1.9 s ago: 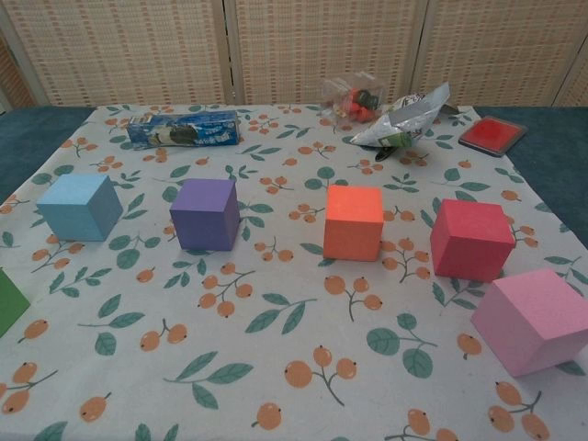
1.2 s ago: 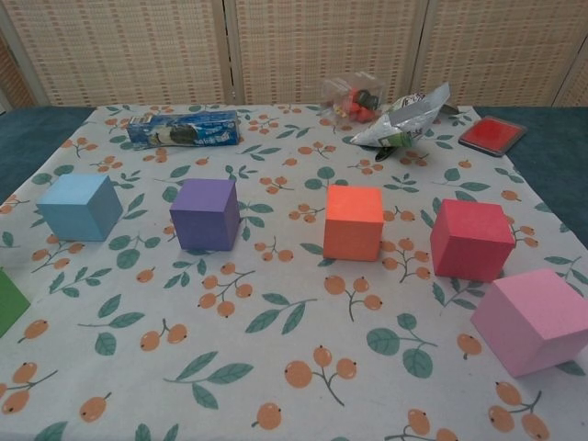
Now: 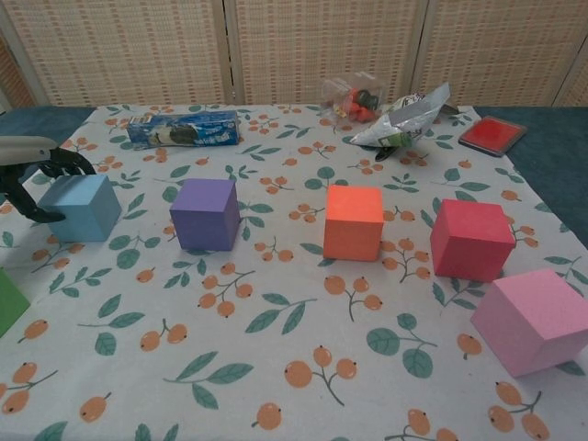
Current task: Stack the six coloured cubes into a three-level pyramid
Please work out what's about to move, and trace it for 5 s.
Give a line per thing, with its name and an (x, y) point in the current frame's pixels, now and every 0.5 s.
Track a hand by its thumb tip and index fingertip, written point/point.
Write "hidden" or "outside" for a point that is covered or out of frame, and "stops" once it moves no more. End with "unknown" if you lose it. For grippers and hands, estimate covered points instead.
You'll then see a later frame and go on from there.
light blue cube: (79, 209) (115, 194) (141, 206) (152, 209) stops
left robot hand: (64, 218)/(96, 176) (99, 203)/(128, 163) (128, 214)/(155, 175) (141, 218)/(166, 178) (143, 220)/(169, 180) (144, 222)/(169, 181) (144, 223)/(172, 179) (143, 226)/(176, 177) (131, 222)/(168, 167) (107, 203)/(147, 143) (124, 210)/(164, 153)

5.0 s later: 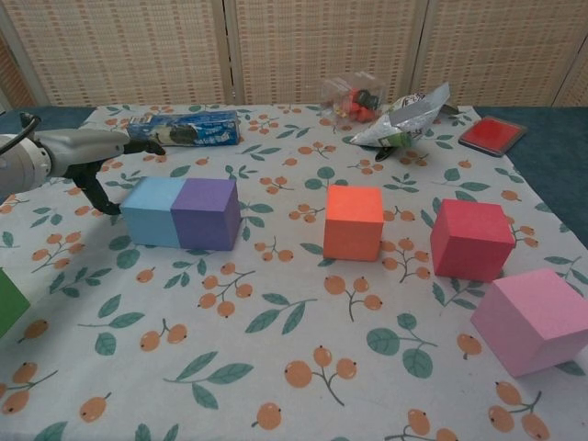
orange cube: (353, 222) (353, 222) (353, 222) (353, 222) (351, 222) (352, 222) (349, 221) (318, 209) (277, 207) (269, 213) (262, 212)
left robot hand: (124, 210)/(164, 153) (128, 212)/(165, 156) (72, 182)/(106, 113) (25, 180)/(64, 98) (13, 190)/(56, 105) (10, 193)/(54, 109) stops
right robot hand: outside outside (586, 152)/(540, 107) (455, 191)/(420, 148) (379, 221)/(356, 177) (368, 233)/(350, 187) (360, 237)/(347, 188) (330, 224)/(315, 176) (288, 221)/(276, 174) (278, 227)/(269, 180) (271, 227)/(264, 180)

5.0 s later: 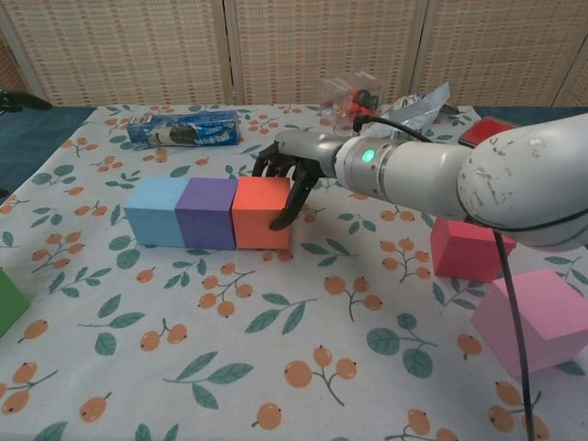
light blue cube: (158, 211) (155, 212) (152, 212) (150, 211) (150, 211) (150, 211) (150, 211) (150, 211) (149, 211) (146, 211) (144, 211)
purple cube: (210, 213) (207, 213) (204, 213) (201, 212) (201, 212) (201, 212) (201, 212) (201, 212) (201, 212) (197, 212) (196, 212)
orange cube: (262, 212) (259, 213) (255, 213) (253, 213) (253, 213) (253, 213) (253, 213) (254, 214) (253, 214) (249, 214) (247, 214)
right robot hand: (271, 227)/(264, 180) (267, 228)/(261, 181) (262, 227)/(250, 175) (260, 226)/(242, 168) (260, 227)/(242, 164) (261, 230)/(239, 164) (275, 225)/(247, 155) (303, 207)/(271, 136) (290, 213)/(264, 145) (282, 214)/(255, 143) (285, 214)/(251, 138)

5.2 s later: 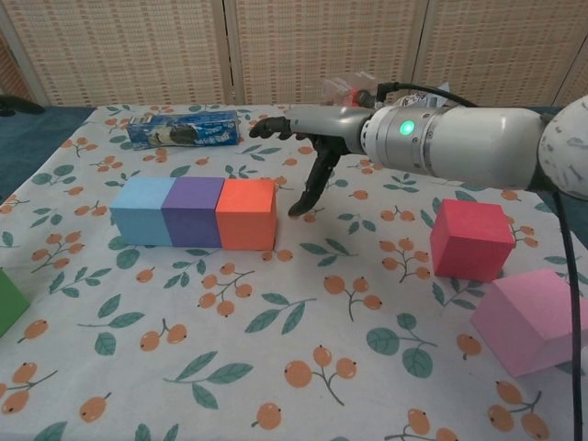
right robot hand: (289, 214)/(251, 135) (263, 228)/(230, 150) (251, 234)/(218, 157) (250, 235)/(216, 159) (250, 237)/(217, 162) (252, 235)/(221, 161) (252, 234)/(222, 164) (252, 234)/(218, 160) (256, 231)/(220, 155) (294, 208)/(255, 132) (277, 207)/(245, 134)

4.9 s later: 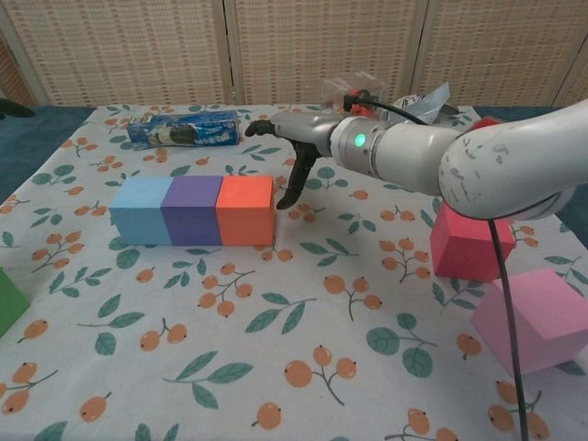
green cube: (2, 304) (2, 304) (2, 304) (2, 304) (2, 304) (5, 289) (57, 153) (125, 147) (149, 156) (153, 162) (155, 167)
left robot hand: (0, 198)/(35, 115) (0, 199)/(28, 114) (0, 225)/(7, 140) outside outside outside (36, 164)/(67, 110) (112, 151)/(134, 109) (140, 161)/(159, 121) (146, 167)/(164, 127) (148, 171)/(166, 131)
right robot hand: (278, 207)/(246, 134) (269, 208)/(238, 136) (346, 167)/(308, 85) (536, 137)/(494, 35) (586, 138)/(554, 34) (586, 140)/(563, 35) (586, 130)/(582, 25) outside outside outside outside

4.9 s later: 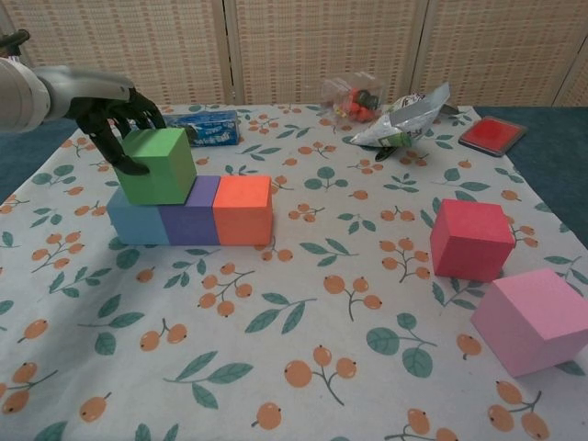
left robot hand: (148, 171)/(165, 130) (149, 174)/(168, 132) (147, 174)/(166, 131) (147, 177)/(171, 126) (140, 171)/(172, 111) (134, 171)/(173, 121) (144, 171)/(178, 130) (152, 168)/(180, 130) stops

